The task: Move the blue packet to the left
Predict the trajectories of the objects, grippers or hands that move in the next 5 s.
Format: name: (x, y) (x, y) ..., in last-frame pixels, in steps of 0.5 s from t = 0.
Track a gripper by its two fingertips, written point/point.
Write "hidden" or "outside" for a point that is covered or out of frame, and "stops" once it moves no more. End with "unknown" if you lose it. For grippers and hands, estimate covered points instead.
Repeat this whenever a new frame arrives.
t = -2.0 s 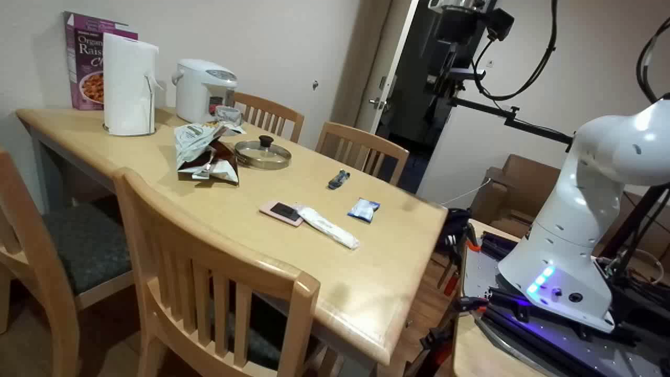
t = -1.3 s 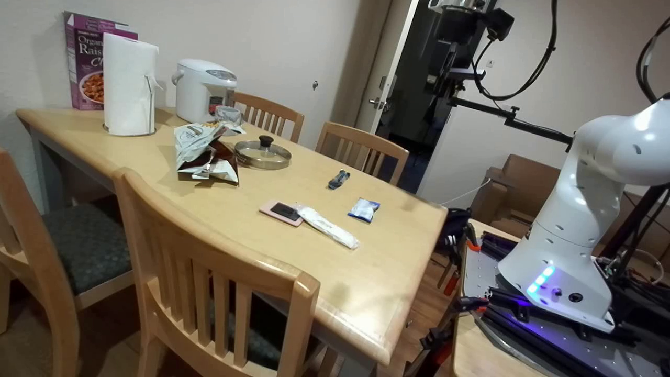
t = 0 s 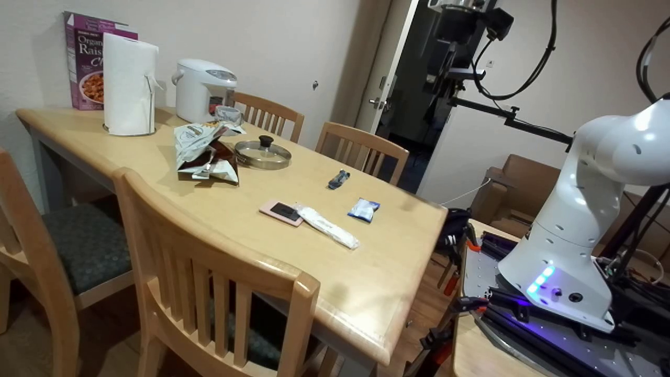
gripper: (432, 94)/(426, 94) (422, 95)/(411, 91) (409, 108)/(393, 101) (402, 122)/(380, 112) (389, 119)/(364, 104) (404, 118)/(374, 107) (410, 134)/(379, 126) (411, 152)/(380, 146) (400, 162)/(369, 154) (398, 175)/(368, 168) (399, 180)/(368, 174)

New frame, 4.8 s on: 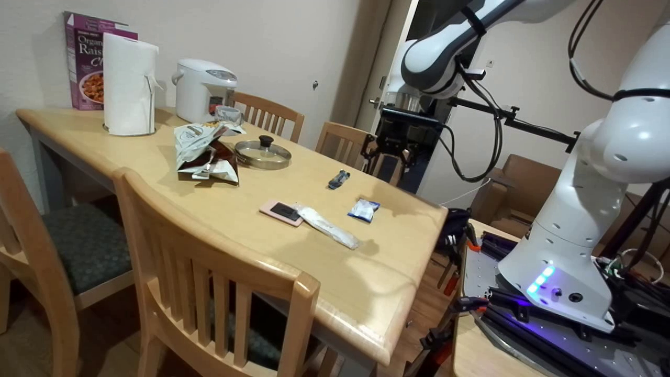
gripper: (399, 180)/(368, 174) (399, 180)/(368, 174) (398, 184)/(368, 181) (393, 200)/(362, 198) (381, 207)/(352, 201) (382, 206)/(354, 199) (383, 208)/(355, 201) (383, 212)/(355, 207) (379, 212)/(352, 205) (373, 214)/(356, 209) (371, 213)/(357, 210)

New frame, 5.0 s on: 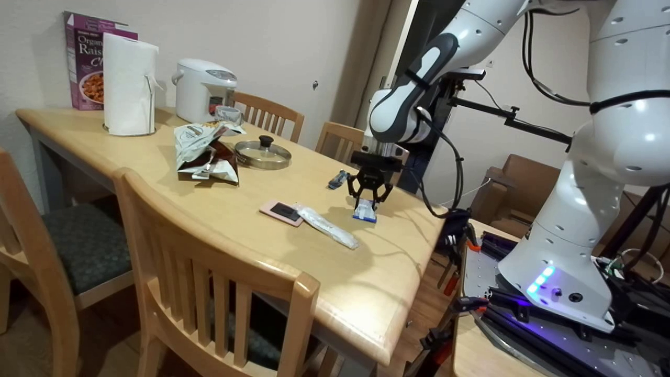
blue and white packet: (365, 210) (372, 211) (377, 210) (377, 203) (372, 196) (365, 192) (353, 188) (349, 195) (347, 205) (343, 211) (339, 214)
gripper: (371, 213)/(357, 210) (375, 213)/(362, 212) (380, 210)/(369, 210) (382, 202)/(373, 204) (381, 196)/(375, 199) (373, 193)/(368, 197) (360, 191)/(356, 194) (354, 199)/(351, 202) (356, 208)/(352, 211) (351, 214)/(348, 217) (346, 216)/(342, 219)

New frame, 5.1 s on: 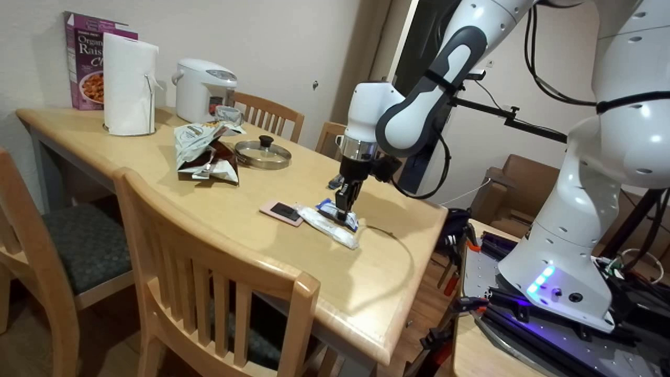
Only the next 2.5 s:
gripper: (345, 216)/(341, 219) (343, 216)/(339, 219) (345, 213)/(337, 221) (348, 208)/(336, 220) (351, 200)/(337, 210) (358, 185)/(342, 193)

